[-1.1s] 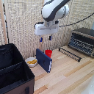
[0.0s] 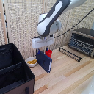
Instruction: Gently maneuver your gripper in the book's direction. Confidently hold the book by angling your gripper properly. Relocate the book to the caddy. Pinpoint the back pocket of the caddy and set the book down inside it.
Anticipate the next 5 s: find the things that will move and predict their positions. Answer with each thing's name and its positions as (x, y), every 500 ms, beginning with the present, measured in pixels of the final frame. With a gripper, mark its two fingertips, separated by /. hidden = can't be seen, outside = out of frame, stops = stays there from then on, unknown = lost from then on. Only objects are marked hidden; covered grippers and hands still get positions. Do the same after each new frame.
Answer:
dark blue book: (44, 61) (44, 61) (44, 61) (44, 60) (44, 57) (44, 48) (45, 42) (45, 38) (46, 33) (41, 31) (32, 28)
gripper: (47, 51)/(40, 53) (46, 55)/(39, 57) (47, 56)/(40, 59) (44, 57)/(42, 58) (45, 55)/(43, 55) (44, 45)/(43, 45) (46, 36)/(44, 36) (49, 31)/(47, 31) (48, 29)/(46, 29) (44, 27)/(41, 26) (35, 24)/(32, 24)

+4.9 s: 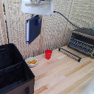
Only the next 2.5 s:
dark blue book: (34, 29) (23, 27) (14, 28) (7, 34) (3, 43) (3, 50)
gripper: (37, 25)/(34, 24) (26, 22)/(23, 21) (17, 22)/(15, 22) (9, 29)/(6, 28) (2, 40)/outside (2, 47)/(1, 46)

